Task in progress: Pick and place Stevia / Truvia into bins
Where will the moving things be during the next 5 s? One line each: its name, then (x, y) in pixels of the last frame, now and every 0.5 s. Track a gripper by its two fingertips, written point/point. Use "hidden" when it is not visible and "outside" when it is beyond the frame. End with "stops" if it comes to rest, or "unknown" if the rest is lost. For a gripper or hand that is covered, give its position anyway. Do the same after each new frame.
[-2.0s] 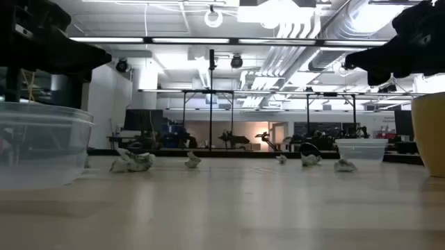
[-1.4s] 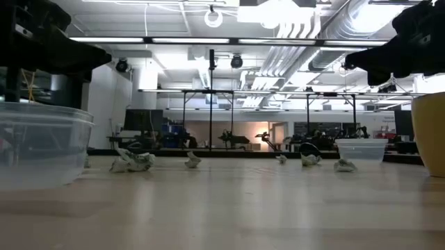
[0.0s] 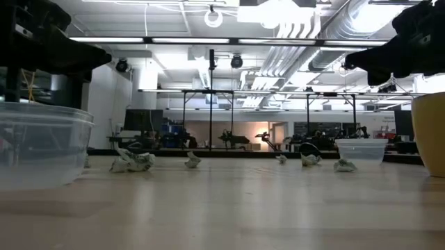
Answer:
small crumpled sweetener packet: (282, 160) (282, 160) (282, 160) (282, 160) (282, 160) (282, 160) (282, 160) (282, 160) (282, 160) (283, 156) (294, 137)
robot's right gripper: (347, 59)/(347, 59) (347, 59)/(347, 60) (347, 59)/(347, 59) (347, 58)/(347, 58) (338, 56)/(337, 58) (307, 74)/(313, 79) (279, 99)/(288, 104) (274, 137)/(285, 139) (273, 157)/(283, 158) (277, 160)/(283, 160) (283, 131)/(284, 131)

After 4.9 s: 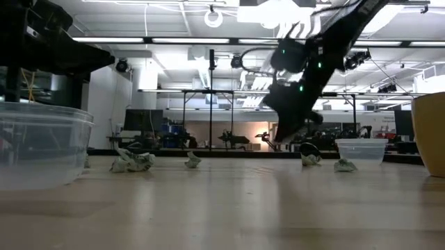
small crumpled sweetener packet: (285, 140) (332, 129) (362, 139) (368, 160) (368, 160) (368, 160) (368, 160) (368, 160) (368, 160) (366, 158) (358, 160)
crumpled sweetener packet: (309, 160) (309, 160) (309, 160) (309, 160) (309, 160) (308, 160) (310, 157) (331, 139) (357, 132) (353, 151) (346, 160)
small clear plastic tub: (362, 151) (362, 151) (362, 151) (362, 151) (362, 151) (362, 151) (362, 151) (362, 151) (362, 151) (358, 150) (352, 151)
robot's right gripper: (277, 140)/(278, 140) (336, 119)/(336, 119) (353, 128)/(354, 128) (300, 119)/(302, 121) (301, 137)/(293, 134) (310, 163)/(300, 159) (307, 164)/(303, 161) (320, 133)/(320, 133) (356, 137)/(356, 136) (354, 140)/(351, 137) (341, 141)/(338, 139)

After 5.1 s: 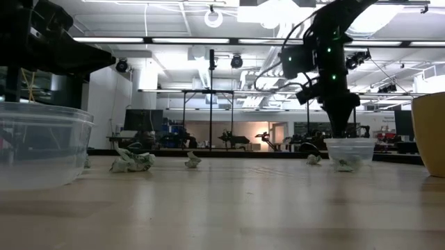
crumpled sweetener packet: (314, 160) (314, 160) (314, 160) (314, 160) (314, 160) (314, 159) (315, 159) (311, 140) (343, 125) (353, 152) (355, 158)
robot's right gripper: (340, 136)/(338, 133) (310, 134)/(303, 134) (313, 151)/(306, 148) (317, 160)/(310, 155) (313, 158)/(307, 155) (315, 159)/(309, 156) (316, 165)/(311, 162) (305, 143)/(305, 143) (343, 126)/(342, 125) (336, 129)/(333, 128) (331, 117)/(318, 123)

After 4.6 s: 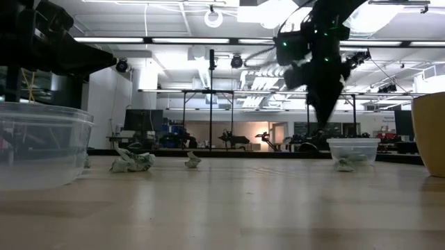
crumpled sweetener packet: (345, 166) (345, 166) (345, 166) (345, 166) (346, 167) (338, 133) (352, 130) (347, 155) stops
robot's left gripper: (114, 62)/(110, 57) (114, 62)/(110, 57) (114, 62)/(110, 57) (115, 62)/(111, 57) (115, 62)/(111, 57) (115, 62)/(111, 57) (115, 62)/(111, 57) (115, 62)/(111, 57) (115, 62)/(111, 58) (115, 62)/(111, 58) (118, 41)/(112, 31)
robot's right gripper: (324, 125)/(321, 128) (334, 121)/(319, 125) (347, 157)/(330, 157) (350, 163)/(334, 162) (346, 163)/(339, 163) (334, 130)/(334, 130) (351, 126)/(351, 126) (302, 110)/(301, 111) (314, 77)/(314, 78) (339, 70)/(339, 70) (336, 78)/(336, 79)

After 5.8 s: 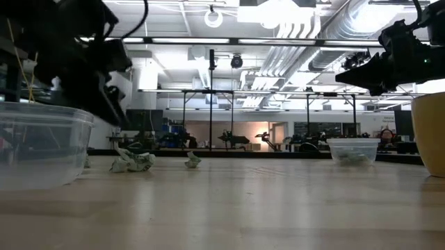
crumpled sweetener packet: (81, 162) (81, 162) (81, 162) (86, 151) (92, 139) (96, 129) (77, 145) (58, 160) (41, 168) (35, 167) (35, 167)
robot's left gripper: (127, 128)/(117, 124) (85, 154)/(71, 154) (84, 159)/(71, 161) (87, 158)/(74, 158) (79, 159)/(75, 159) (106, 120)/(104, 119) (87, 63)/(83, 61) (80, 106)/(72, 101) (135, 101)/(127, 87) (138, 146)/(136, 141) (133, 165)/(130, 165)

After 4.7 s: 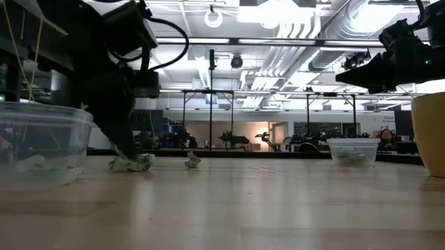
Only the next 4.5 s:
crumpled sweetener packet: (129, 157) (139, 157) (156, 139) (143, 118) (64, 146) (11, 166) stops
crumpled sweetener packet: (120, 165) (115, 164) (115, 164) (115, 164) (115, 164) (115, 164) (115, 164) (115, 161) (115, 153) (115, 145)
robot's left gripper: (134, 158)/(133, 155) (135, 164)/(131, 165) (155, 151)/(154, 151) (144, 91)/(142, 89) (70, 99)/(57, 91) (125, 123)/(121, 123) (128, 145)/(108, 147) (124, 156)/(108, 158) (117, 174)/(103, 177) (117, 161)/(115, 161)

